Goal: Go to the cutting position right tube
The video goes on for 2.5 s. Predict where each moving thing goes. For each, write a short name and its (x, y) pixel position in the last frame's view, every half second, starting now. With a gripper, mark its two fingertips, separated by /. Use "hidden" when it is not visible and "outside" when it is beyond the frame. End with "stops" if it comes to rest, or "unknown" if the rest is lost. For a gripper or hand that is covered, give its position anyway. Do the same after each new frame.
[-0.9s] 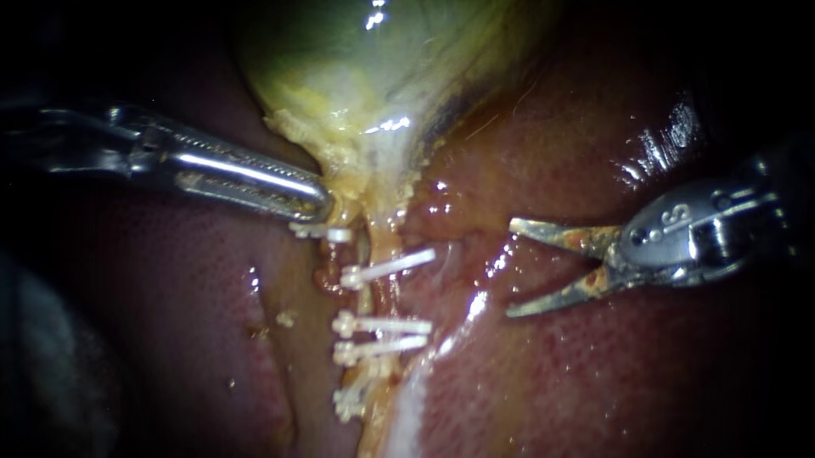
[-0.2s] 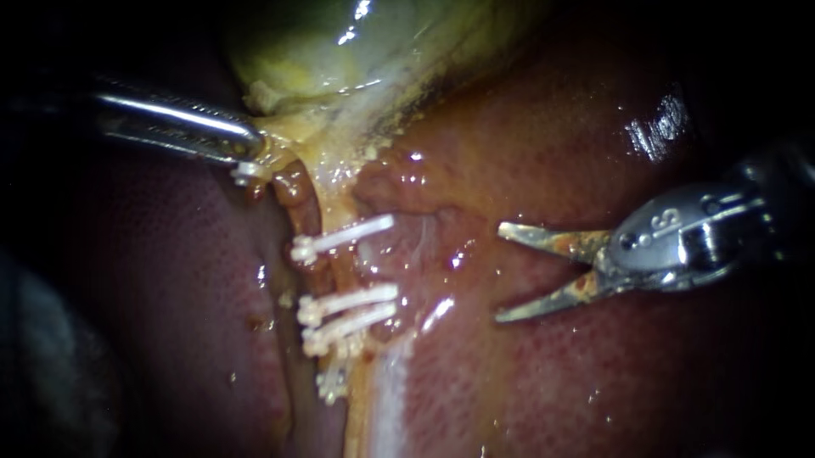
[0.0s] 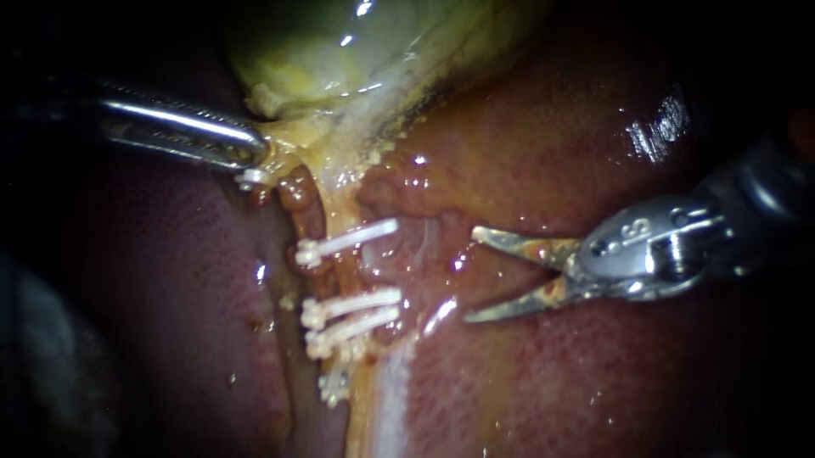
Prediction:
pale tube with three white clips: (352, 281) (353, 284) (354, 285) (348, 286) (341, 287) (336, 288)
left gripper: (269, 145)/(262, 159) (271, 150)/(265, 164) (273, 151)/(266, 165) (276, 154)/(270, 168) (280, 156)/(273, 170) (283, 158)/(276, 172)
right gripper: (472, 233)/(465, 319) (419, 225)/(399, 302) (367, 251)/(357, 321) (323, 253)/(317, 322) (278, 255)/(277, 323) (243, 257)/(246, 324)

